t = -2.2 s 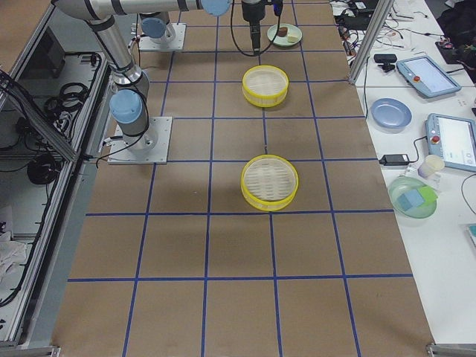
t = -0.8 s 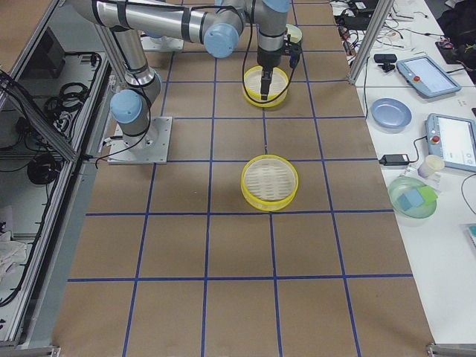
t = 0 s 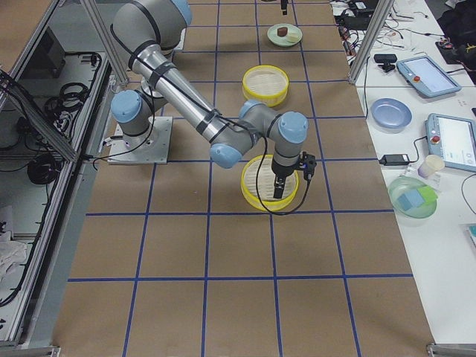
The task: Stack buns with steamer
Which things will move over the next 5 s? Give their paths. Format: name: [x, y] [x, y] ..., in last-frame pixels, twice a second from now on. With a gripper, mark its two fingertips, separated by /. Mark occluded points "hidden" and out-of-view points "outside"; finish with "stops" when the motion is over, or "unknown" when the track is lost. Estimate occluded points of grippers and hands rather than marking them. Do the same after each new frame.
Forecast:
yellow steamer tier: [269, 182] [269, 182] [269, 182] [269, 182] [269, 182] [268, 183] [268, 184] [269, 182] [270, 180] [273, 164] [276, 147]
white bun: [292, 38] [292, 38] [292, 38] [294, 35] [298, 29] [299, 27] [292, 40] [281, 54] [270, 66] hidden hidden
robot's left gripper: [285, 5]/[285, 15] [291, 19]/[289, 26] [293, 31]/[291, 37] [292, 37]/[291, 42] [296, 32]/[296, 33] [300, 27]/[300, 27] [292, 41]/[293, 41] [278, 59]/[279, 60] [268, 66]/[270, 68] [264, 63]/[268, 69] [266, 54]/[270, 61]
robot's right gripper: [279, 175]/[276, 195] [273, 190]/[272, 210] [269, 191]/[272, 211] [265, 192]/[270, 211] [266, 197]/[270, 212] [263, 204]/[265, 217] [269, 201]/[270, 211] [270, 205]/[270, 207] [272, 203]/[273, 205] [275, 193]/[276, 195] [279, 174]/[280, 176]

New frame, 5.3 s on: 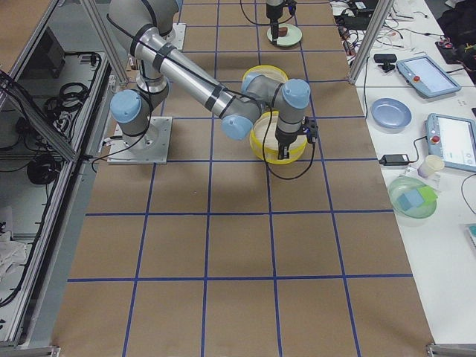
yellow steamer tier: [278, 138] [277, 104] [271, 87] [266, 74] stops
brown bun: [282, 31] [282, 31] [282, 31] [282, 31] [282, 31] [282, 31] [282, 31] hidden hidden hidden [275, 43]
robot's left gripper: [273, 36]/[275, 45] [280, 14]/[280, 23] [282, 14]/[284, 23] [282, 23]/[285, 30] [281, 28]/[286, 34] [281, 32]/[284, 36] [283, 33]/[284, 35] [286, 27]/[287, 28] [289, 25]/[290, 25] [288, 29]/[289, 30] [280, 41]/[281, 42]
robot's right gripper: [280, 157]/[281, 159] [277, 120]/[277, 122] [267, 91]/[266, 92] [260, 87]/[260, 88] [262, 87]/[262, 89] [263, 87]/[263, 88] [263, 87]/[263, 88] [263, 85]/[262, 91] [269, 73]/[266, 86] [266, 51]/[264, 65] [261, 33]/[260, 48]

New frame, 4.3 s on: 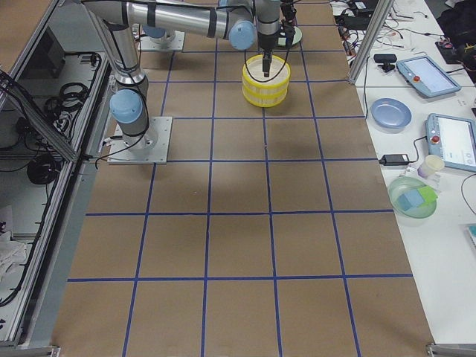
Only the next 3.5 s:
brown bun: hidden hidden [274, 47] [272, 61] [270, 72] stops
robot's left gripper: [289, 27]/[290, 28] [284, 35]/[285, 36] [272, 52]/[273, 52] [264, 54]/[271, 58] [268, 43]/[275, 48] [274, 16]/[276, 23] outside/[271, 4] outside
robot's right gripper: [269, 61]/[266, 75] [261, 37]/[259, 52] [262, 32]/[262, 47] stops

